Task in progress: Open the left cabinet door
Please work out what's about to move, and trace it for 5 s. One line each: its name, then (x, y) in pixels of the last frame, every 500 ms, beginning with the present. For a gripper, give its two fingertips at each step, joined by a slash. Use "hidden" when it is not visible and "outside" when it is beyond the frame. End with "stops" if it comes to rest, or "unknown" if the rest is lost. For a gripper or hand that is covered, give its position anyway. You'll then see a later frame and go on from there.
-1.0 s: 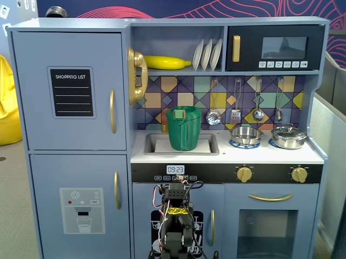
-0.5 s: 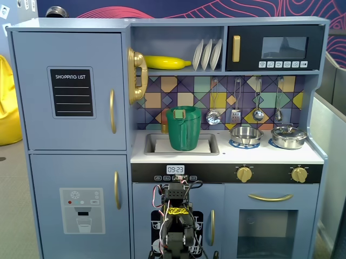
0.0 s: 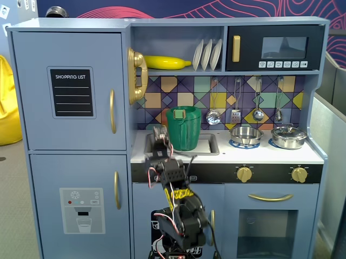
blue cabinet door with shopping list: (72, 91) (72, 91) (72, 91) (71, 92) (68, 96) (67, 96) (58, 98) (44, 102) (38, 104) stops
gripper: (154, 165)/(152, 165) (130, 120)/(122, 122) (123, 116)/(116, 118) (108, 119)/(101, 121) (101, 115)/(94, 118) (138, 118)/(136, 119) (115, 120)/(115, 121) (99, 130)/(99, 130) (169, 180)/(168, 180) (182, 226)/(182, 226) (183, 233)/(183, 233)

